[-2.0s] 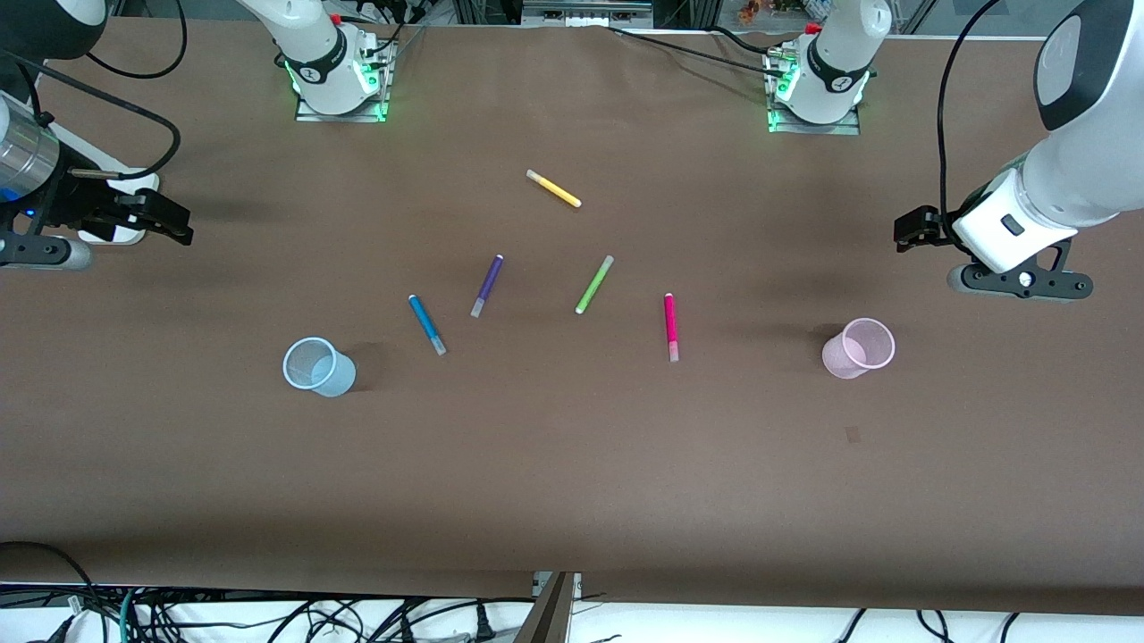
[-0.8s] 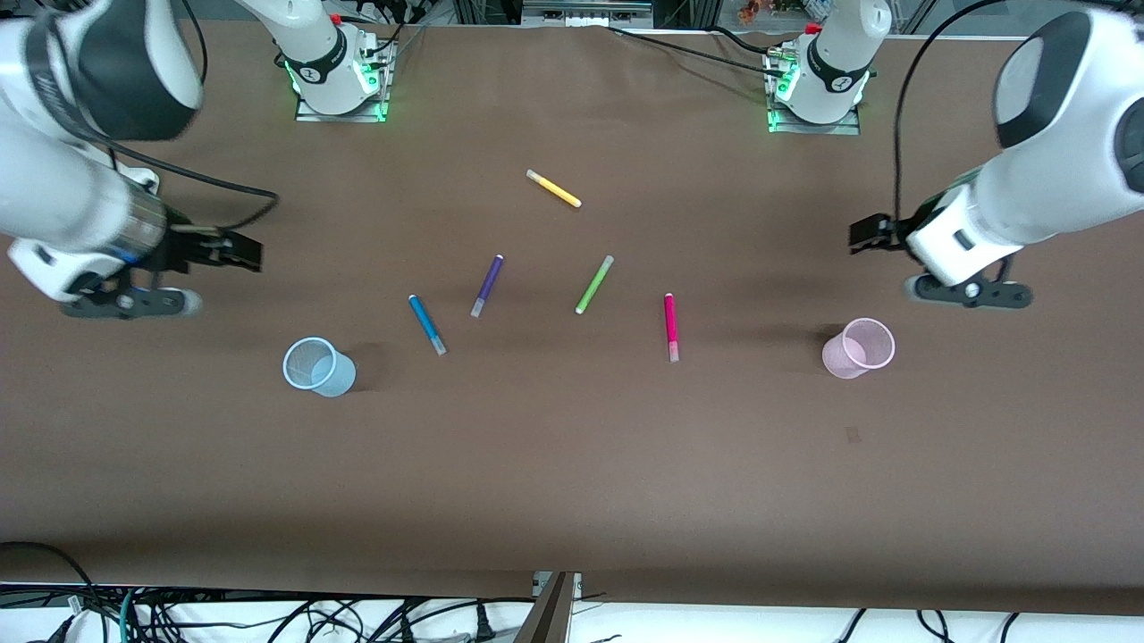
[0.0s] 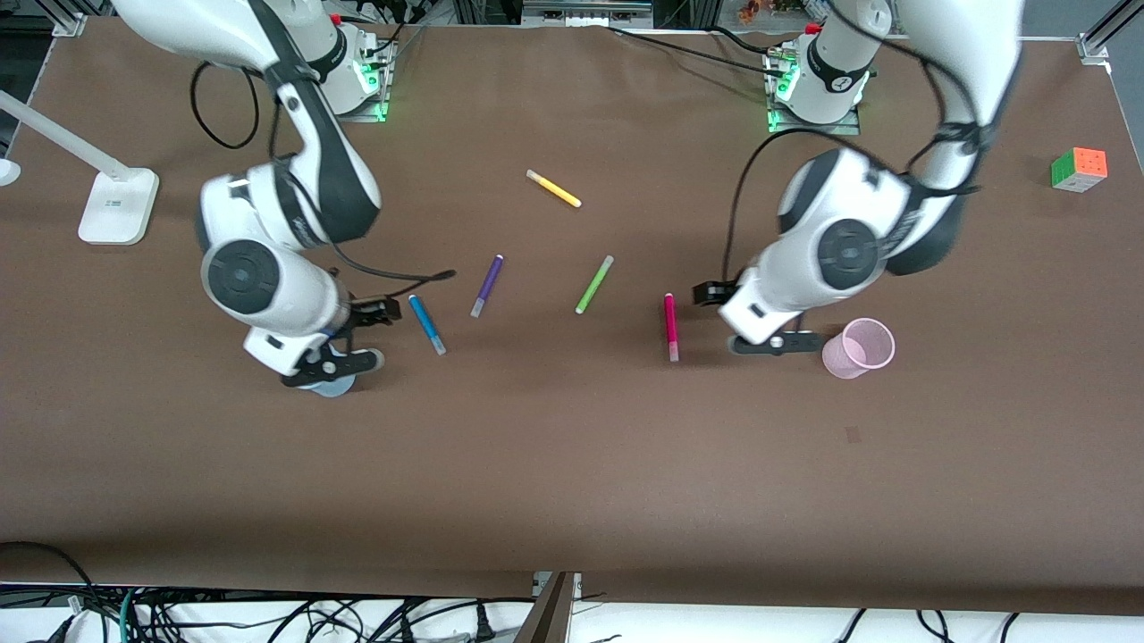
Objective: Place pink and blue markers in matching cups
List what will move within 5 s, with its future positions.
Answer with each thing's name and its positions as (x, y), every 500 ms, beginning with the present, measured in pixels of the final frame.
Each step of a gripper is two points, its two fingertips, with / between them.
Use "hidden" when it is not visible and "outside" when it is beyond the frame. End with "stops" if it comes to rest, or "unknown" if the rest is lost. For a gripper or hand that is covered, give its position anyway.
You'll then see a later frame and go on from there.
pink marker: (670, 327) hidden hidden hidden hidden hidden (767, 333) (827, 306) (842, 306) (855, 307) (856, 307)
blue marker: (427, 325) (427, 325) hidden hidden hidden hidden hidden hidden hidden (335, 370) (318, 366)
robot's left gripper: (704, 300)/(756, 298) (659, 322)/(706, 320) (647, 327)/(685, 325) (659, 330)/(669, 329) (662, 332)/(671, 331) (688, 341)/(697, 339) (757, 339)/(767, 335) (818, 313)/(827, 307) (853, 314)/(861, 309) stops
robot's right gripper: (330, 331)/(385, 320) (383, 350)/(432, 336) (407, 360)/(452, 343) (412, 362)/(454, 344) (425, 358)/(441, 352) (432, 362)/(440, 358) (415, 373)/(423, 368) (385, 383)/(392, 376) (370, 387)/(374, 378) (355, 380)/(358, 370) (337, 373)/(339, 364)

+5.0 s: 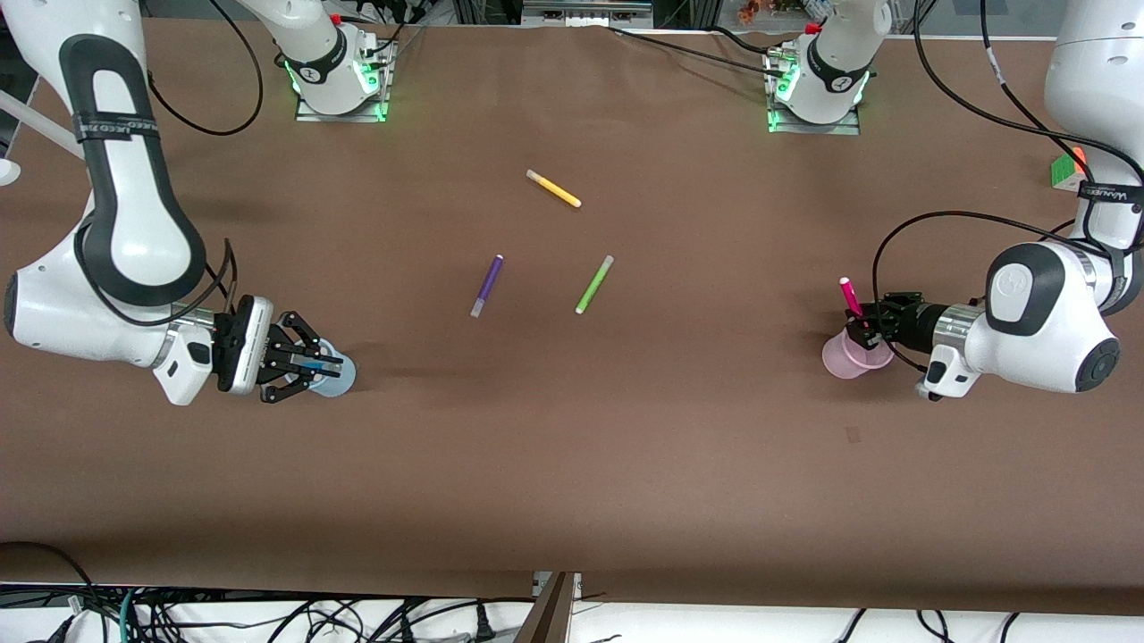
pink marker: (856, 307) (853, 317) (855, 332) (856, 343) stops
robot's left gripper: (844, 314)/(852, 308) (849, 324)/(857, 318) (848, 319)/(856, 313) (884, 318)/(894, 310) (916, 298)/(938, 286) (904, 284)/(967, 283) (894, 279)/(959, 283) (878, 257)/(944, 260) (878, 255)/(944, 260) stops
robot's right gripper: (337, 373)/(339, 364) (340, 360)/(341, 351) (336, 351)/(337, 338) (314, 376)/(324, 323) (284, 374)/(320, 337) (236, 344)/(291, 332) (189, 281)/(254, 283) (114, 219)/(182, 225) (114, 199)/(183, 207) stops

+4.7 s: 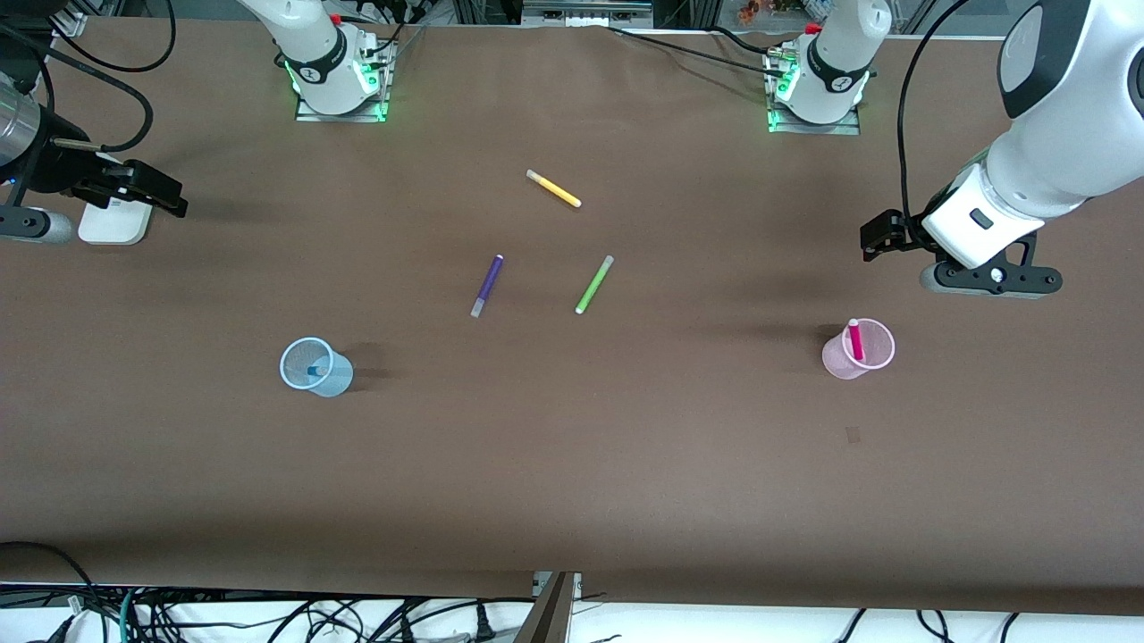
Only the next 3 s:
robot's left gripper: (867, 254)/(934, 259) (872, 253)/(940, 257) (879, 254)/(947, 258) (883, 255)/(952, 259) (902, 238)/(975, 242) stops

